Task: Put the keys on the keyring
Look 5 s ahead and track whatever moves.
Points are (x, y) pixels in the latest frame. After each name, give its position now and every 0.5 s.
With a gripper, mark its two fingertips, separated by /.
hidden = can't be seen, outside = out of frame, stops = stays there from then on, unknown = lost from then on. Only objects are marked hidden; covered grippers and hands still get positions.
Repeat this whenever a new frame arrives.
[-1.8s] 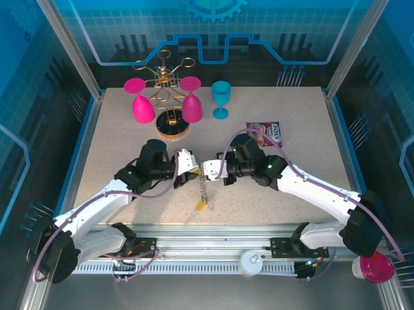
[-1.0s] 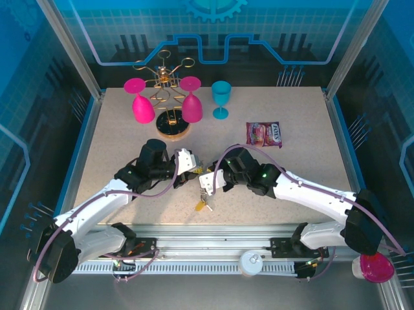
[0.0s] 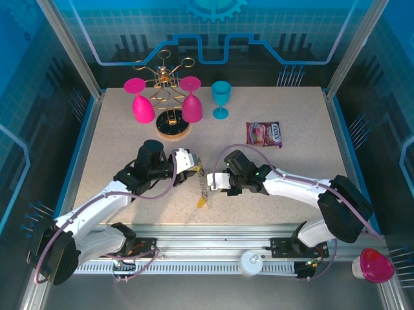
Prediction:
metal keyring disc with small rings: (202, 180) (203, 181) (203, 182) (202, 182) (202, 181) (202, 181) (202, 181) (203, 183) (214, 195) stops
key with yellow tag: (202, 202) (205, 203) (204, 203) (202, 204) (202, 203) (203, 203) (202, 204) (202, 205) (197, 212) stops
robot's left gripper: (200, 167)/(200, 167) (202, 169)/(202, 169) (202, 171)/(202, 171) (202, 170)/(202, 170) (201, 170)/(201, 170) (202, 169)/(202, 169) (199, 166)/(200, 170) (196, 167)/(198, 175) (200, 170)/(201, 170) (194, 162)/(198, 167) (194, 160)/(198, 165)
robot's right gripper: (221, 186)/(221, 180) (209, 172)/(210, 163) (204, 171)/(204, 166) (203, 171)/(203, 167) (204, 173)/(204, 166) (204, 170)/(204, 169) (204, 170)/(204, 170) (204, 171)/(204, 170) (205, 167)/(205, 166) (231, 174)/(235, 172) (229, 195)/(233, 192)

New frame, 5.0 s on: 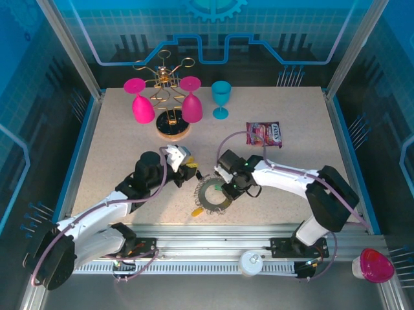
metal keyring disc with small rings: (214, 194) (215, 194) (211, 191) (207, 188) (202, 184) (201, 184) (201, 185) stops
key with yellow tag: (197, 211) (200, 211) (198, 208) (197, 205) (195, 202) (193, 203) (191, 206) (202, 209) (213, 209) (211, 207) (209, 208)
robot's left gripper: (194, 160)/(198, 165) (193, 159)/(197, 164) (192, 160)/(196, 165) (194, 159)/(197, 164) (200, 168)/(202, 174) (202, 172)/(203, 179) (201, 175)/(201, 180) (201, 175)/(201, 179) stops
robot's right gripper: (229, 195)/(233, 192) (230, 196)/(235, 192) (237, 191)/(238, 191) (221, 180)/(222, 179) (208, 176)/(208, 176) (206, 178)/(206, 177) (204, 174)/(204, 173) (201, 176)/(201, 175) (201, 176)/(201, 176) (209, 180)/(209, 172) (201, 179)/(201, 174)

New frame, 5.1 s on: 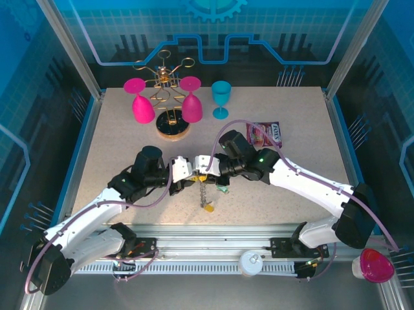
key with yellow tag: (208, 208) (199, 209) (188, 206) (200, 207) (213, 209) (208, 201) (206, 209) (210, 208) (200, 212) (205, 212) (210, 204)
robot's left gripper: (198, 177)/(199, 177) (194, 168)/(197, 178) (195, 170)/(199, 179) (198, 171)/(200, 176) (198, 175)/(198, 175) (197, 173)/(197, 173) (197, 177)/(197, 177) (195, 173)/(197, 178) (195, 174)/(197, 180) (199, 178)/(199, 178) (196, 174)/(196, 174)
robot's right gripper: (201, 178)/(201, 174) (206, 177)/(206, 176) (201, 173)/(201, 172) (200, 173)/(200, 173) (202, 176)/(202, 171) (204, 177)/(204, 169) (202, 178)/(202, 174) (201, 177)/(201, 176) (201, 179)/(201, 178) (200, 178)/(200, 178) (219, 169)/(224, 160)

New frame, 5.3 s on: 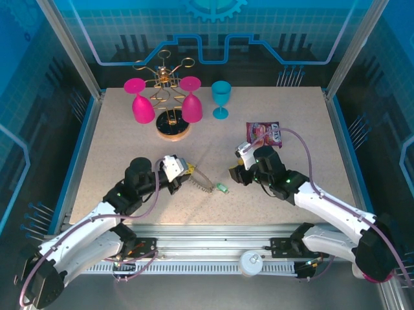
metal keyring disc with small rings: (199, 179) (188, 182) (188, 183) (188, 184) (189, 185) (194, 187) (200, 191) stops
key with yellow tag: (211, 189) (195, 203) (193, 205) (192, 207) (194, 208) (197, 211) stops
key with green tag: (223, 188) (223, 188) (223, 188) (222, 188) (221, 187) (217, 186) (210, 186) (202, 183) stops
robot's left gripper: (193, 168)/(194, 168) (185, 170)/(185, 170) (184, 171)/(184, 171) (184, 172)/(184, 172) (185, 172)/(185, 173) (193, 177)/(193, 177) (197, 181)/(197, 181) (198, 180)/(198, 181) stops
robot's right gripper: (231, 168)/(238, 163) (228, 188)/(235, 185) (226, 191)/(232, 190) (226, 194)/(230, 193) (228, 190)/(228, 190) (222, 184)/(222, 183) (212, 184)/(212, 183) (205, 182)/(205, 182) (204, 179)/(204, 179) stops

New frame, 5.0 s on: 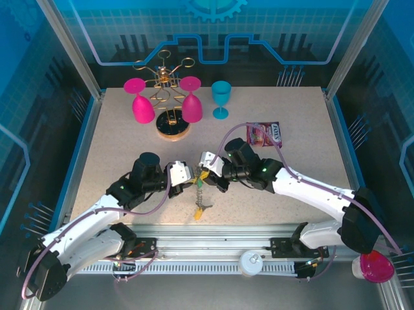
key with yellow tag: (199, 213) (199, 212) (199, 211) (199, 211) (199, 211) (200, 211) (202, 209) (203, 208) (206, 204) (198, 205) (196, 210)
key with green tag: (200, 182) (196, 179) (195, 177) (196, 176) (197, 176) (197, 176) (198, 176) (199, 176) (200, 176) (198, 173) (198, 173)
robot's right gripper: (202, 177)/(202, 177) (201, 176)/(201, 176) (201, 175)/(201, 175) (201, 178)/(205, 169) (203, 176)/(204, 167) (200, 175)/(200, 174) (199, 175)/(199, 175) (207, 177)/(208, 167) (206, 175)/(206, 171) (205, 177)/(205, 176) (205, 176)/(206, 168)

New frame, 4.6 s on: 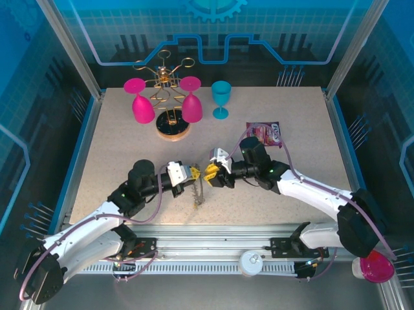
metal keyring disc with small rings: (198, 185) (199, 187) (200, 187) (200, 187) (201, 187) (201, 187) (201, 188) (203, 188) (210, 186) (210, 188) (204, 186)
key with yellow tag: (196, 206) (196, 211) (197, 212) (198, 212) (198, 211) (199, 212) (202, 210) (209, 207) (217, 205) (212, 211) (207, 209)
key with green tag: (197, 172) (198, 173) (200, 173) (201, 173) (202, 173) (202, 172) (203, 173) (205, 175) (210, 178) (210, 181) (204, 174)

